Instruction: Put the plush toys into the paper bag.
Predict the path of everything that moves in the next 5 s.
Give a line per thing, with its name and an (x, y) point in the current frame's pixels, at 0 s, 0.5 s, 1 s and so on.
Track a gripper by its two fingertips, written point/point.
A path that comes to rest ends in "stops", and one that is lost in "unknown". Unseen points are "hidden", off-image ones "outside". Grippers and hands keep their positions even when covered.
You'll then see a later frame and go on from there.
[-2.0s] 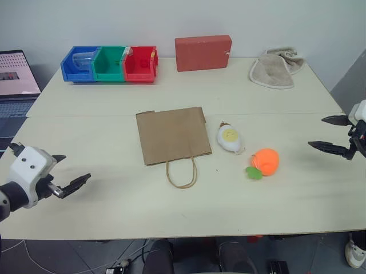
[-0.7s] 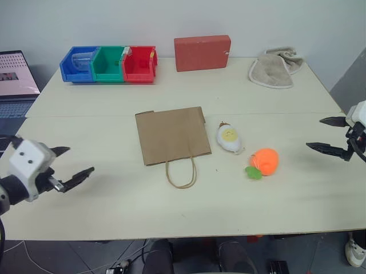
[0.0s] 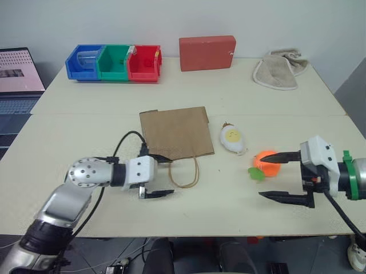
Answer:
brown paper bag: (178, 135) (178, 135) (180, 130) (182, 126) (182, 126) (165, 115) (158, 129) (165, 128) (166, 132) stops
fried egg plush toy: (233, 139) (233, 139) (233, 139) (233, 139) (233, 139) (233, 139) (232, 139) hidden (229, 138) (224, 140) (202, 142)
left gripper: (173, 161)/(174, 191) (182, 166)/(182, 180) (183, 147)/(182, 155) (183, 128)/(183, 130) (180, 98)/(180, 101) (159, 40)/(160, 43) (167, 86)/(168, 88) (177, 112)/(178, 115) (177, 130)/(177, 132) (169, 121)/(170, 124) (165, 115)/(166, 118)
right gripper: (260, 160)/(259, 193) (257, 160)/(254, 194) (228, 155)/(226, 173) (198, 150)/(197, 152) (190, 139)/(188, 141) (188, 138)/(186, 141) (190, 135)/(187, 139) (200, 124)/(195, 135) (230, 137)/(222, 160) (230, 140)/(226, 147) (210, 140)/(208, 148)

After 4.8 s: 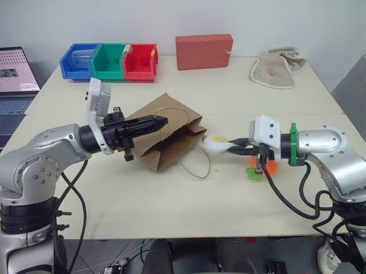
brown paper bag: (165, 131) (163, 131) (161, 130) (164, 129) (166, 129) (164, 130) (162, 129) (161, 128) (160, 128) (158, 128) (157, 129)
fried egg plush toy: (217, 143) (180, 139) (164, 140) (165, 141) (166, 141) (164, 142) stops
orange carrot plush toy: (264, 164) (264, 164) (264, 164) (267, 166) (264, 158) (254, 143) (213, 132) (181, 125) (173, 123) (167, 123) (165, 123)
left gripper: (167, 119)/(168, 122) (163, 109)/(163, 111) (159, 101)/(159, 103) (159, 100)/(160, 103) (160, 101)/(161, 104) (160, 101)/(160, 103) (159, 97)/(160, 99) (160, 95)/(161, 97) (159, 93)/(160, 95) (158, 91)/(158, 93) (157, 90)/(158, 92)
right gripper: (226, 142)/(225, 150) (185, 139)/(182, 145) (175, 131)/(168, 146) (228, 136)/(221, 162) (258, 140)/(253, 163) (255, 135)/(251, 148) (217, 126)/(215, 137) (186, 120)/(183, 131) (184, 110)/(180, 132) (201, 115)/(193, 141) (213, 140)/(205, 154)

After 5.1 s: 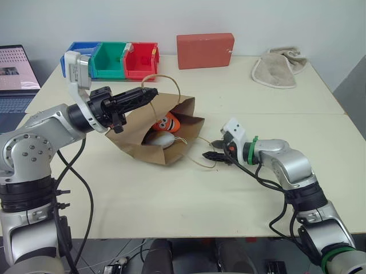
brown paper bag: (157, 129) (164, 128) (190, 132) (193, 130) (196, 128) (199, 127) (201, 127) (201, 127) (205, 129) (216, 136) (227, 143)
fried egg plush toy: (162, 140) (166, 140) (189, 135) (188, 133) (187, 130) (187, 129) (189, 130) hidden hidden hidden hidden
orange carrot plush toy: (165, 123) (169, 122) (198, 126) hidden hidden hidden (206, 126) hidden hidden hidden hidden
left gripper: (157, 90)/(157, 92) (162, 81)/(163, 84) (190, 83)/(190, 86) (174, 91)/(179, 99) (158, 99)/(167, 112) (154, 109)/(166, 126) (162, 118)/(176, 137) (165, 120)/(186, 138) (172, 121)/(193, 134) (187, 125)/(198, 132) (201, 130)/(203, 131)
right gripper: (210, 143)/(202, 155) (211, 138)/(210, 140) (226, 117)/(226, 119) (243, 110)/(237, 121) (259, 104)/(249, 123) (259, 104)/(250, 132) (249, 114)/(245, 147) (247, 117)/(244, 150) (252, 124)/(247, 156) (271, 130)/(261, 161) (290, 135)/(276, 166)

